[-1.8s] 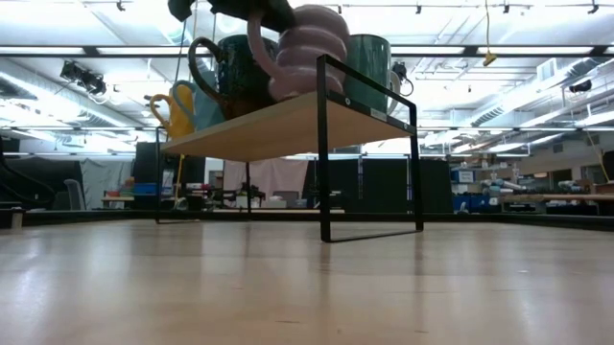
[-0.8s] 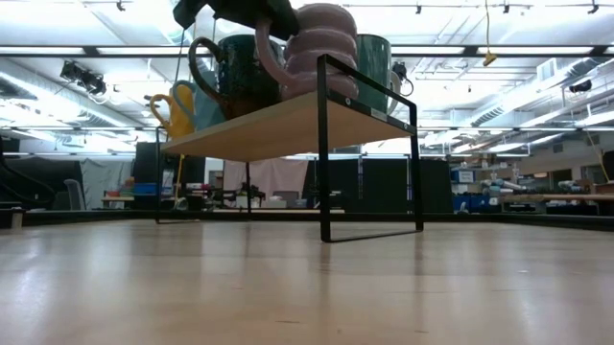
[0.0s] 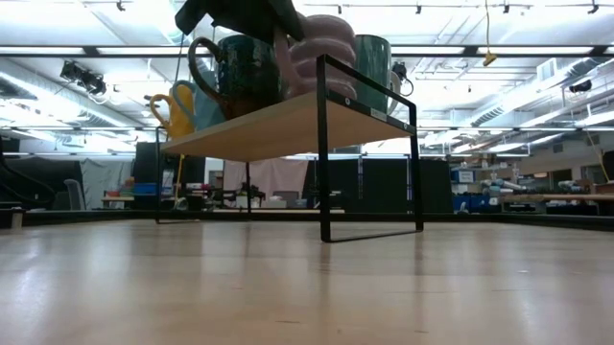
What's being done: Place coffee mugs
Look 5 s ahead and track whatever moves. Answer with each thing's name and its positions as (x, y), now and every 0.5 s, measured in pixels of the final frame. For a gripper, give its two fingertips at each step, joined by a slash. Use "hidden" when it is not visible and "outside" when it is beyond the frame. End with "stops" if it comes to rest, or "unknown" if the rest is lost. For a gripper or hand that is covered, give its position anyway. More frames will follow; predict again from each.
pink ribbed mug: (318, 59) (318, 59) (316, 59) (311, 57) (305, 56) stops
robot's left gripper: (289, 46)/(302, 38) (290, 48)/(301, 40) (286, 50)/(295, 45) (283, 48)/(291, 43) (267, 50)/(274, 46) (268, 49)/(275, 45) (263, 38)/(277, 28) outside outside outside outside
robot's right gripper: outside outside outside outside outside outside outside outside outside outside/(488, 4) outside

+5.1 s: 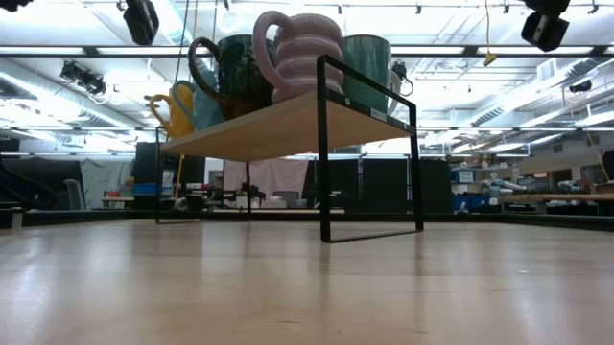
robot's left gripper: outside outside (184, 18)/(184, 18) (176, 38)/(176, 38) (167, 52)/(167, 52) (159, 65)/(159, 65) (160, 76)/(160, 76) (161, 79)/(161, 79) (161, 83)/(161, 83) stops
robot's right gripper: outside outside outside outside outside outside outside (499, 1)/(499, 1) (500, 9)/(500, 10) stops

